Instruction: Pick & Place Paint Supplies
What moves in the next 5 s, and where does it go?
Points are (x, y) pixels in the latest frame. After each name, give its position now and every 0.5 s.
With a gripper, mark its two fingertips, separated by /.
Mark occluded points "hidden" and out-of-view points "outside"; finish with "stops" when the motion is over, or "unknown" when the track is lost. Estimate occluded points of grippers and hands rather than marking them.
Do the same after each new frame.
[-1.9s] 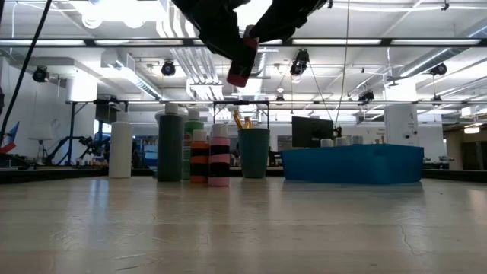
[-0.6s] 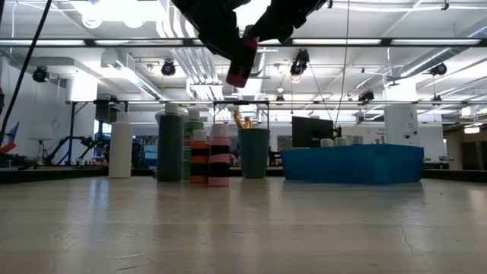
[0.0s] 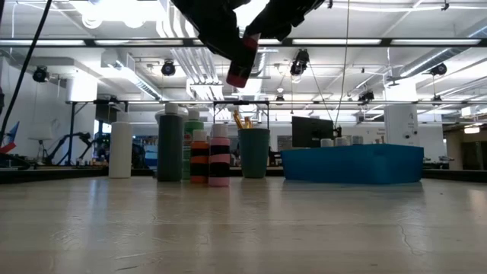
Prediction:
red paint bottle with black bands: (243, 57) (243, 57) (244, 57) (247, 57) (268, 67) (310, 83) (347, 105) (369, 127) (378, 146) (379, 156) (377, 158)
robot's left gripper: (249, 66)/(249, 64) (249, 67)/(249, 64) (249, 66)/(249, 63) (246, 70)/(245, 66) (217, 77)/(217, 75) (199, 76)/(205, 73) (187, 75)/(197, 74) (184, 77)/(196, 77) (184, 75)/(195, 77) (189, 62)/(201, 63) (189, 62)/(200, 63)
robot's right gripper: (248, 32)/(246, 39) (247, 33)/(246, 38) (248, 31)/(246, 36) (252, 32)/(250, 37) (261, 39)/(260, 43) (308, 60)/(310, 62) (350, 92)/(354, 93) (366, 113)/(371, 114) (370, 127)/(375, 128) (374, 139)/(379, 139) (371, 141)/(376, 142)

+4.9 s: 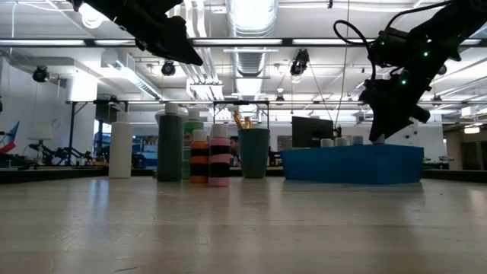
robot's left gripper: (189, 62)/(200, 63) (189, 62)/(201, 63) (189, 62)/(201, 63) (189, 62)/(201, 63) (189, 62)/(201, 63) (189, 62)/(201, 63) (190, 63)/(201, 63) (188, 70)/(198, 69) (176, 88)/(183, 87) (173, 109)/(175, 102) (189, 153)/(192, 158)
robot's right gripper: (371, 140)/(376, 141) (370, 142)/(376, 142) (370, 142)/(376, 142) (368, 142)/(379, 143) (367, 139)/(378, 141) (354, 105)/(366, 109) (338, 47)/(344, 53) (318, 9)/(319, 18) (291, 34)/(291, 39) (292, 41)/(293, 46) (292, 31)/(293, 36)

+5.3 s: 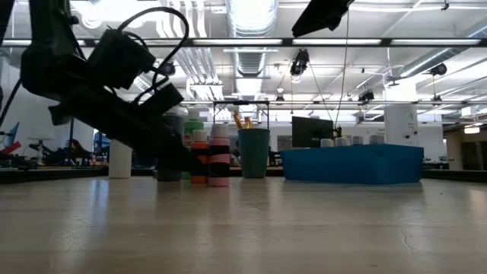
pink paint bottle with black bands: (219, 156) (219, 156) (219, 156) (219, 156) (236, 145) (259, 131) (275, 114) (283, 104) (285, 100) (287, 99) (291, 98)
orange paint bottle with black bands: (199, 158) (199, 158) (199, 158) (200, 158) (206, 163) (212, 170) stops
robot's left gripper: (200, 164)/(207, 170) (218, 168)/(225, 175) (222, 167)/(229, 172) (225, 169)/(228, 171) (243, 158)/(245, 158) (268, 145)/(270, 145) (280, 129)/(283, 128) (288, 118)/(291, 117) (291, 114)/(294, 113) stops
robot's right gripper: (293, 32)/(294, 36) (294, 34)/(294, 37) (295, 35)/(295, 38) (295, 35)/(296, 38) (287, 45)/(287, 49) (282, 56)/(280, 67) (283, 62)/(280, 76) (279, 68)/(276, 79) (281, 73)/(279, 81) (281, 75)/(280, 81) (284, 72)/(283, 77)

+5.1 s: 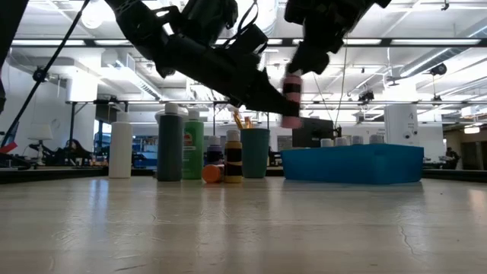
pink paint bottle with black bands: (292, 97) (322, 93) (364, 104) (388, 120) (394, 133) (396, 141) (398, 150) (399, 155) stops
robot's left gripper: (288, 110)/(293, 109) (261, 103)/(268, 102) (241, 94)/(250, 93) (222, 73)/(232, 71) (214, 70)/(225, 67) stops
robot's right gripper: (289, 72)/(287, 78) (316, 70)/(316, 75) (357, 85)/(361, 88) (379, 104)/(385, 105) (387, 117)/(393, 118) (390, 130)/(397, 131) (391, 132)/(399, 133) (392, 139)/(399, 139) (389, 140)/(396, 141) stops

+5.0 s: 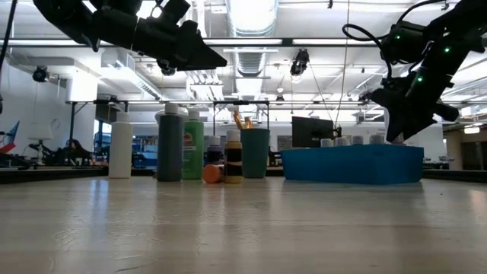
yellow paint bottle with black bands: (234, 157) (234, 157) (234, 157) (234, 157) (234, 157) (234, 157) (234, 157) (234, 157) (234, 157) (235, 155) (244, 145)
large dark green paint bottle: (170, 143) (170, 143) (170, 143) (170, 143) (173, 143) (178, 143) stops
robot's left gripper: (215, 67)/(225, 63) (215, 67)/(225, 63) (214, 70)/(224, 67) (203, 101)/(210, 102) (209, 137)/(215, 142) (222, 145)/(231, 154) (213, 142)/(227, 149) (201, 140)/(223, 143) (216, 152)/(239, 158) (219, 158)/(243, 161) (225, 156)/(243, 158)
robot's right gripper: (389, 142)/(397, 143) (386, 141)/(399, 143) (377, 128)/(389, 130) (355, 88)/(363, 92) (341, 68)/(346, 73) stops

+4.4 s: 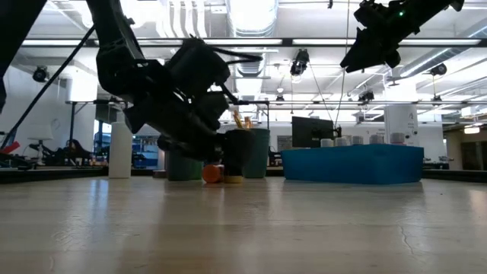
yellow paint bottle with black bands: (234, 157) (242, 147) (250, 137) (259, 127) (244, 104) (250, 80) (254, 77) (254, 77) (254, 77) (266, 79) (295, 89)
robot's left gripper: (218, 155)/(242, 159) (224, 156)/(244, 158) (231, 156)/(241, 158) (262, 130)/(268, 128) (247, 109)/(249, 103) (255, 88)/(256, 82) (260, 84)/(260, 78) (260, 83)/(261, 78) (260, 84)/(260, 79) (259, 85)/(259, 77) (245, 94)/(250, 91)
robot's right gripper: (340, 67)/(345, 72) (341, 68)/(344, 71) (342, 69)/(343, 70) (337, 60)/(338, 62) (309, 47)/(308, 56) (284, 39)/(280, 53) (270, 52)/(267, 63) (261, 48)/(259, 59) (256, 57)/(255, 63) (259, 55)/(258, 62) (300, 67)/(301, 70)

